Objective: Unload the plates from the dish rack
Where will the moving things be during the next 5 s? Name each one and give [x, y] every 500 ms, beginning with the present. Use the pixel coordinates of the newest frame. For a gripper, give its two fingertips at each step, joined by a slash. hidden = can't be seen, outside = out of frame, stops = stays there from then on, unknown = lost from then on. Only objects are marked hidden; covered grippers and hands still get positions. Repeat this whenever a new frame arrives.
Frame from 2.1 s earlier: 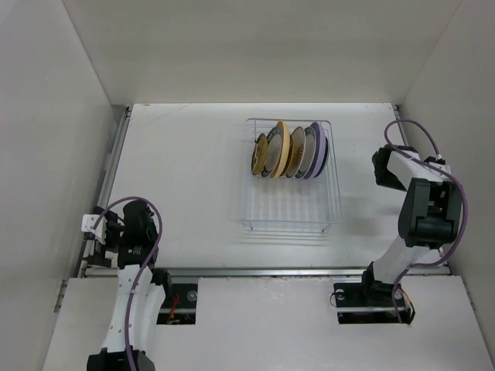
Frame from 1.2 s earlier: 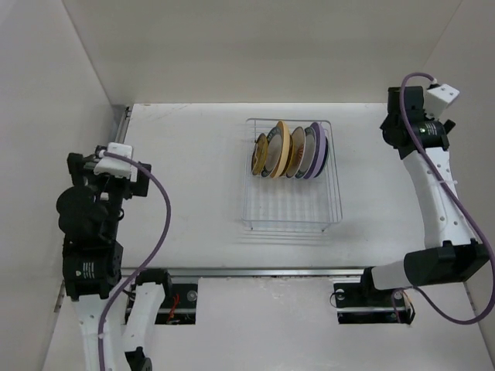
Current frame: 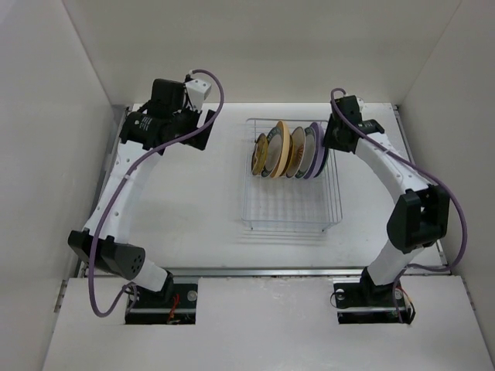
small teal patterned plate: [320, 157] [330, 144] [326, 135] [269, 147] [239, 160] [227, 164] [216, 164] [200, 167] [189, 170] [181, 167] [182, 168]
robot's left gripper: [177, 127]/[204, 138] [171, 133]/[200, 143] [174, 136]/[202, 146] [203, 146]/[222, 149] [211, 152]/[220, 152] [216, 158]/[218, 158] [208, 162]/[210, 162] [179, 166]/[180, 165] [161, 168]/[162, 167] [162, 173]/[167, 168] [151, 174]/[169, 158]
robot's right gripper: [329, 144]/[339, 146] [330, 153]/[331, 153] [370, 114]/[372, 114] [288, 131]/[289, 131] [249, 155]/[250, 155] [246, 159]/[247, 159] [236, 162]/[249, 160] [279, 117]/[304, 122] [321, 133]/[337, 137] [323, 135]/[328, 137] [331, 134]/[336, 135]

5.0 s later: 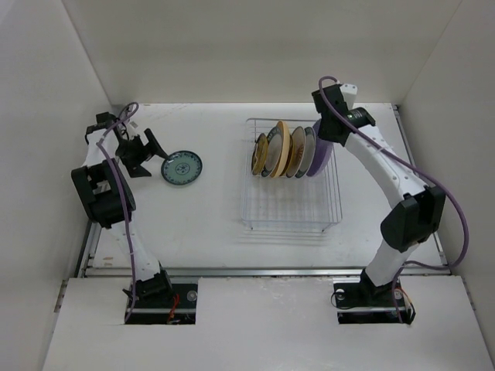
large purple plate: [319, 148] [324, 131] [303, 129] [280, 127] [232, 157] [200, 226] stops
white plate with green lettered rim: [306, 152] [295, 153] [298, 153] [302, 152] [306, 152] [306, 152] [306, 152] [306, 152] [306, 152] [327, 124] [316, 88]
robot's left gripper: [151, 174]/[169, 158] [146, 171]/[167, 157] [130, 164]/[156, 154] [128, 165]/[154, 155] [109, 164]/[138, 154] [100, 161]/[131, 152] [100, 161]/[131, 152] [102, 158]/[134, 149] [127, 155]/[160, 154] [125, 160]/[158, 160] [126, 161]/[158, 160]
robot's right gripper: [331, 134]/[336, 135] [354, 129]/[355, 130] [356, 129]/[356, 129] [356, 126]/[356, 126] [235, 160]/[235, 160] [220, 205]/[220, 205] [214, 204]/[222, 198] [252, 126]/[278, 122] [310, 144]/[326, 147] [319, 147]/[320, 147] [348, 89]/[349, 90]

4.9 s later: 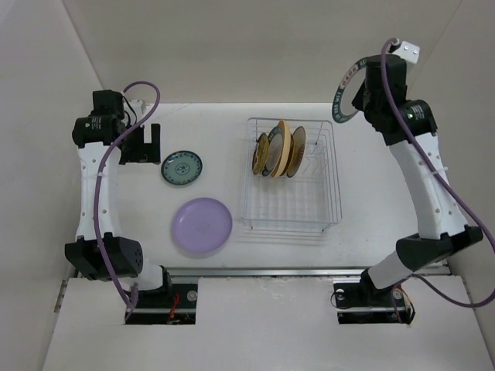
white plate with green lettered rim: [353, 90] [225, 92] [207, 123] [201, 139] [200, 141] [190, 136] [167, 130] [155, 128] [156, 133] stops
white plate with orange sunburst: [295, 152] [295, 152] [295, 152] [295, 152] [295, 152] [295, 152] [295, 152] [295, 152] [295, 152] [297, 151] [287, 140]
robot's left gripper: [126, 162]/[159, 161] [121, 169]/[154, 169] [145, 161]/[173, 158] [166, 141]/[181, 132] [193, 139]/[194, 138] [173, 132]/[174, 130] [144, 132]/[145, 130] [143, 139]/[148, 129] [136, 152]/[150, 134] [120, 145]/[142, 130] [174, 146]/[195, 143]
robot's right gripper: [362, 95]/[364, 95] [230, 98]/[231, 98] [218, 127]/[219, 127] [215, 139]/[215, 139] [215, 140]/[215, 140] [209, 125]/[225, 129] [248, 86]/[273, 88] [273, 111]/[300, 115] [300, 139]/[314, 142] [307, 149]/[307, 149] [336, 111]/[336, 111]

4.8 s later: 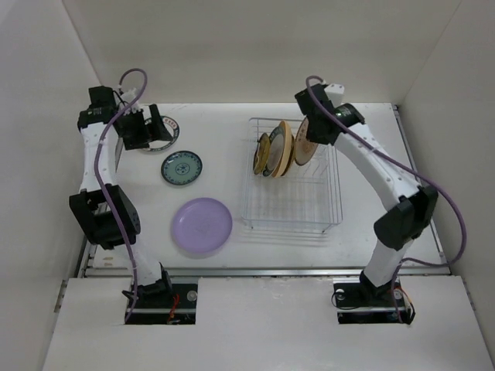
white plate with orange sunburst: [306, 139] [253, 142] [223, 143] [217, 141] [207, 132] [188, 131] [169, 130] [156, 130] stops
small yellow patterned plate: [287, 155] [288, 155] [288, 155] [288, 155] [288, 155] [288, 155] [288, 155] [288, 155] [288, 155] [288, 155] [305, 122]
robot's left gripper: [150, 145]/[173, 138] [195, 145]/[212, 143] [190, 151]/[208, 148] [198, 151]/[200, 150] [179, 130]/[180, 130] [143, 132]/[143, 130] [146, 145]/[152, 133] [138, 144]/[149, 131] [141, 156]/[153, 144] [139, 155]/[152, 143] [135, 153]/[150, 141]
robot's right gripper: [322, 136]/[322, 136] [283, 117]/[283, 118] [235, 137]/[235, 137] [239, 139]/[239, 139] [224, 124]/[245, 125] [270, 100]/[299, 105] [293, 131]/[315, 137] [290, 149]/[305, 152] [295, 149]/[302, 151] [293, 151]/[296, 152] [324, 120]/[326, 120]

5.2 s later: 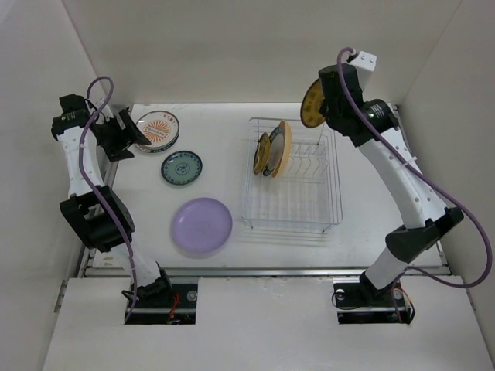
small yellow patterned plate: [315, 102] [208, 150] [183, 163] [180, 165] stops
large pale orange plate: [282, 149] [282, 149] [282, 149] [282, 149] [282, 149] [282, 149] [282, 149] [285, 148] [297, 125] [272, 119] [233, 171]
robot's left gripper: [134, 154]/[149, 143] [120, 161]/[137, 148] [117, 162]/[135, 150] [118, 162]/[135, 150] [121, 163]/[139, 153] [127, 160]/[148, 152] [128, 164]/[148, 156] [127, 164]/[148, 156] [143, 166]/[163, 163] [141, 167]/[162, 163] [121, 164]/[143, 155]
robot's right gripper: [333, 103]/[334, 104] [201, 131]/[202, 131] [195, 162]/[197, 162] [189, 159]/[206, 164] [222, 129]/[246, 129] [279, 134]/[297, 135] [288, 136]/[297, 137] [297, 136]/[297, 136] [308, 124]/[311, 124] [339, 100]/[340, 101] [213, 179]/[213, 179]

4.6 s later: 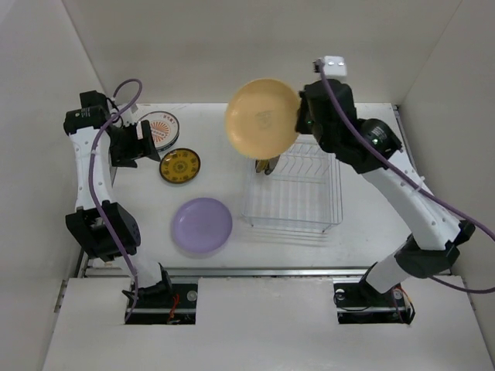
large pale orange plate: [264, 119] [224, 186] [203, 224] stops
white plate with green lettered rim: [275, 150] [275, 150] [275, 150] [275, 150] [276, 150] [295, 127] [276, 115] [218, 138] [205, 144] [185, 140] [165, 136]
robot's left gripper: [138, 165]/[159, 159] [121, 164]/[143, 155] [121, 164]/[143, 155] [122, 164]/[143, 155] [123, 163]/[145, 155] [146, 164]/[169, 159] [167, 160]/[186, 157] [186, 160]/[196, 156] [192, 153]/[193, 153] [152, 119]/[153, 117] [148, 142]/[153, 133]
robot's right gripper: [299, 111]/[300, 111] [215, 191]/[216, 191] [208, 201]/[223, 189] [267, 104]/[288, 107] [285, 143]/[288, 144] [297, 126]/[298, 126] [307, 102]/[308, 102] [223, 138]/[223, 138] [215, 139]/[222, 140] [225, 120]/[243, 118] [241, 112]/[263, 111]

